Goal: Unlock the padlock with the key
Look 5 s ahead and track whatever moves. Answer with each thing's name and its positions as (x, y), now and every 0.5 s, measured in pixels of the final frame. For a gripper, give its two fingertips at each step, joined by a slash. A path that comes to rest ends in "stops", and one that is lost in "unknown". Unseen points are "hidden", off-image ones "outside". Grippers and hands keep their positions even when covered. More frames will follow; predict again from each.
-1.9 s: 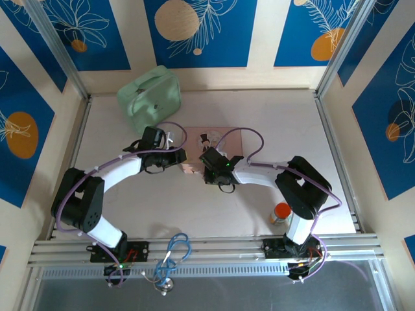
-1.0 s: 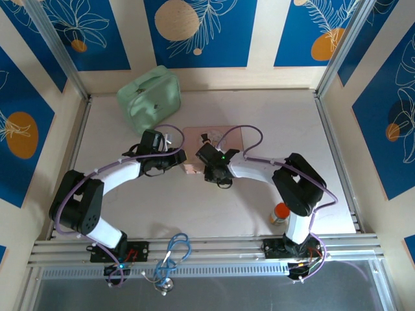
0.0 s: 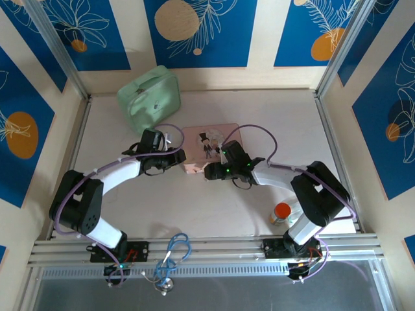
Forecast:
robot's right gripper: (207, 166)/(219, 166) (206, 169)/(216, 169) (207, 171)/(212, 170) (204, 169)/(216, 169) (205, 167)/(216, 167) (208, 167)/(213, 166) (210, 168)/(211, 168) (213, 170)/(214, 170) stops

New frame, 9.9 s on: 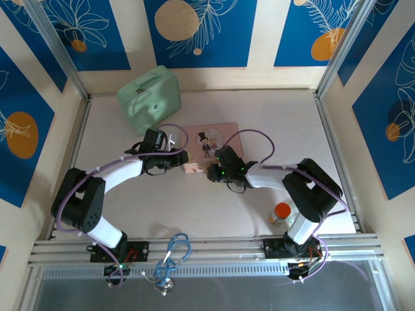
robot's left gripper: (183, 162)/(189, 160) (182, 162)/(188, 159) (182, 161)/(188, 159) (181, 162)/(188, 159) (181, 161)/(188, 158) (184, 149)/(192, 145) (185, 152)/(193, 148) (181, 158)/(188, 155) (176, 156)/(188, 151) (184, 154)/(197, 149) (184, 159)/(195, 155)
robot's right gripper: (211, 167)/(215, 168) (212, 167)/(213, 167) (213, 172)/(213, 172) (214, 172)/(214, 172) (215, 168)/(215, 168) (214, 167)/(214, 167) (216, 167)/(216, 167) (220, 167)/(220, 167) (214, 164)/(214, 164) (214, 164)/(214, 165) (216, 170)/(216, 170)

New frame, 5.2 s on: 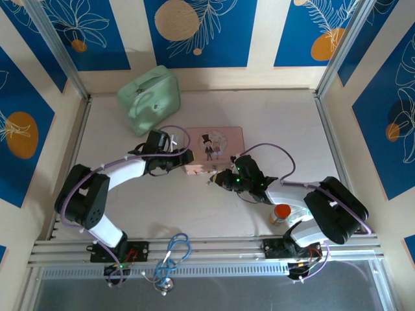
small silver keys on a ring: (209, 182) (206, 179) (210, 181) (211, 181) (210, 181) (209, 180) (209, 179) (209, 178) (209, 177) (209, 176) (213, 174)

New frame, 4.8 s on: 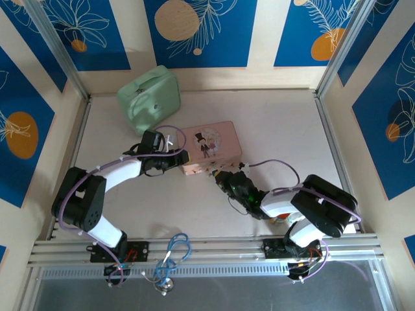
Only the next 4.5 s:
small blue padlock: (215, 172) (220, 168) (212, 193) (212, 197) stops
small silver keys on a ring: (211, 175) (218, 172) (210, 200) (208, 205) stops
robot's left gripper: (178, 163)/(188, 160) (178, 162)/(189, 159) (177, 157)/(188, 152) (165, 156)/(180, 153) (160, 161)/(176, 159) (143, 142)/(165, 142) (119, 147)/(144, 147) (117, 150)/(140, 149) (120, 148)/(142, 148) (121, 147)/(144, 147)
robot's right gripper: (220, 169)/(220, 169) (226, 163)/(226, 163) (213, 187)/(214, 187) (210, 194)/(212, 195) (215, 177)/(225, 178) (250, 140)/(276, 142) (296, 143)/(319, 155) (290, 148)/(311, 158) (266, 142)/(286, 144) (266, 139)/(286, 141)

